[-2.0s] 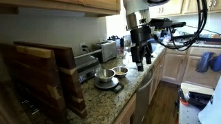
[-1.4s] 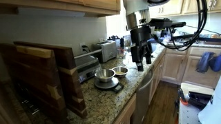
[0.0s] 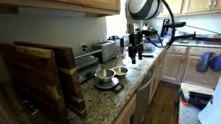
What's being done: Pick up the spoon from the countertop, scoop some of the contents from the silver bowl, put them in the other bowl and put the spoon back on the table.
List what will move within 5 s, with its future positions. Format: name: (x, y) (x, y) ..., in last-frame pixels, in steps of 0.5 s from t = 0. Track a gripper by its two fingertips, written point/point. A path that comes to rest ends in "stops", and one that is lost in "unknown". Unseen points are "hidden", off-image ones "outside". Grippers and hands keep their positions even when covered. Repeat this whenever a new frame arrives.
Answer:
gripper: (140, 59)/(134, 63) (139, 56)/(134, 61) (139, 56)/(135, 59) (138, 56)/(134, 60) (137, 57)/(133, 61) (134, 59)/(131, 63) (132, 62)/(129, 66) (130, 63)/(127, 67) (130, 65)/(128, 68) (129, 66)/(128, 67) (128, 66)/(128, 66)

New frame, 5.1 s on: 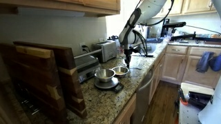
metal spoon: (132, 67) (133, 63) (134, 59) (133, 60) (132, 62) (132, 62) (131, 61) (127, 61) (124, 63) (123, 64) (122, 66)
gripper: (128, 66)/(128, 66) (129, 61)/(129, 62) (131, 59)/(131, 59) (130, 62)/(130, 63) (129, 64)/(129, 64) (129, 64)/(129, 65) (129, 62)/(130, 62) (126, 63)/(127, 64) (122, 62)/(123, 62) (122, 62)/(122, 62) (123, 64)/(124, 64)

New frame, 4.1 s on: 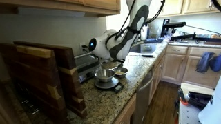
metal spoon: (123, 63) (122, 65) (122, 67) (122, 69) (122, 69) (122, 69) (122, 69) hidden hidden hidden (121, 71)
gripper: (122, 62)/(122, 62) (122, 62)/(122, 62) (123, 65)/(124, 65) (122, 66)/(123, 66) (122, 67)/(122, 67) (121, 64)/(122, 65) (123, 63)/(123, 63) (123, 65)/(124, 65) (123, 66)/(123, 66) (123, 67)/(124, 67) (122, 69)/(122, 69)

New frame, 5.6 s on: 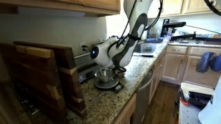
metal spoon: (121, 70) (122, 69) (122, 69) (122, 67) (123, 65) (123, 63) (120, 62) (118, 61) (113, 63) (110, 64) (109, 64)
gripper: (121, 70)/(122, 70) (121, 70)/(122, 70) (121, 70)/(121, 70) (121, 69)/(121, 69) (121, 66)/(122, 67) (121, 64)/(122, 65) (120, 61)/(120, 61) (117, 61)/(117, 62) (112, 64)/(113, 64) (108, 66)/(109, 66) (105, 65)/(106, 65)

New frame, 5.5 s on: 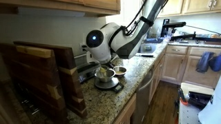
metal spoon: (109, 64) (109, 64) (108, 65) hidden hidden hidden hidden (116, 58) (121, 55) (126, 57) (127, 59)
gripper: (107, 65)/(107, 66) (107, 65)/(108, 65) (108, 64)/(109, 65) (108, 63)/(108, 64) (107, 58)/(107, 59) (108, 58)/(108, 58) (107, 58)/(108, 59) (112, 55)/(112, 56) (118, 56)/(118, 56) (125, 56)/(125, 57) (126, 58)/(126, 58)

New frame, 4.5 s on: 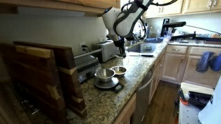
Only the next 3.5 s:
metal spoon: (126, 56) (127, 59) (128, 62) (128, 65) (128, 67) stops
gripper: (125, 56)/(125, 57) (126, 58)/(126, 58) (127, 61)/(127, 61) (126, 64)/(126, 64) (126, 65)/(126, 65) (127, 64)/(125, 67) (128, 60)/(124, 65) (127, 55)/(124, 60)

